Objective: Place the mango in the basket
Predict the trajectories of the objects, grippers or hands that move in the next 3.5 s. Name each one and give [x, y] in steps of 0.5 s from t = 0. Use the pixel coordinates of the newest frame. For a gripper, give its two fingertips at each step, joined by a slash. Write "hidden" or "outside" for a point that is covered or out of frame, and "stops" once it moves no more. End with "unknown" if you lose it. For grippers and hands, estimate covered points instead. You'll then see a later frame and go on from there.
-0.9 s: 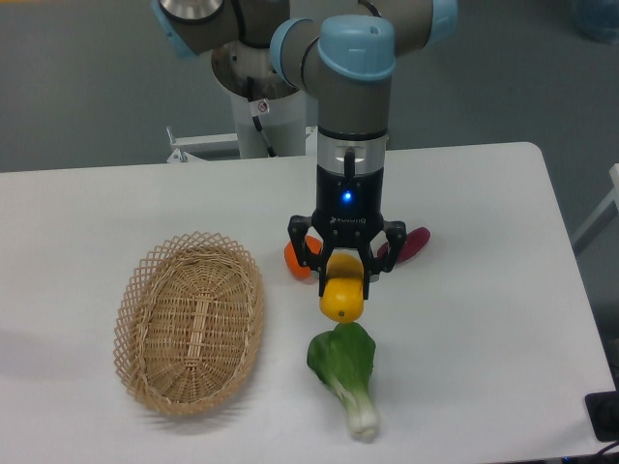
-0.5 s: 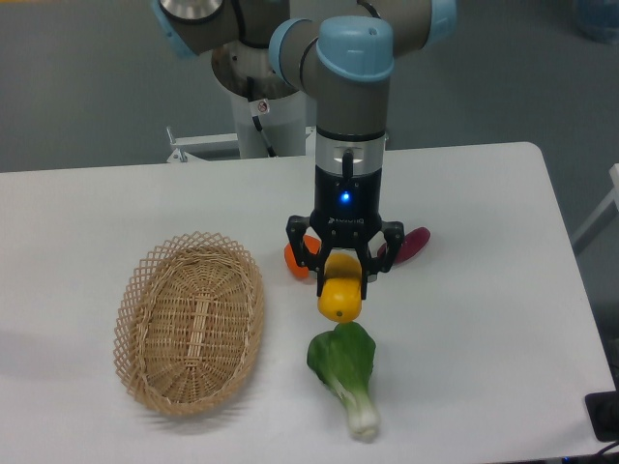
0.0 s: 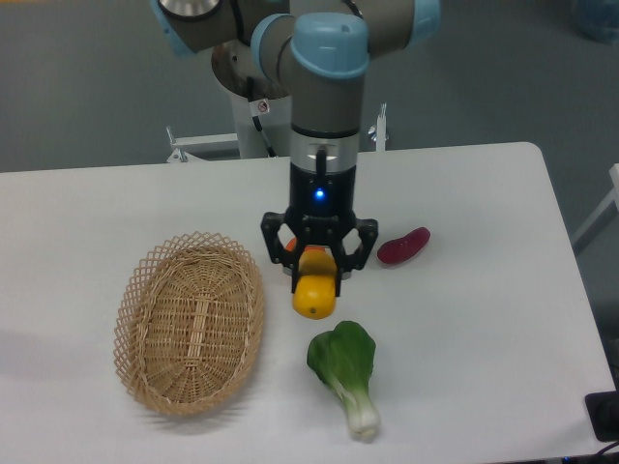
yellow mango: [315, 284] [233, 287] [203, 309] [186, 322] stops
gripper: [333, 294]/[303, 292] [249, 294]/[221, 291] [200, 318]/[177, 313] [206, 324]/[176, 317] [216, 325]/[165, 313] [257, 330]/[200, 324] [343, 309]/[284, 306] [425, 277]/[362, 274]

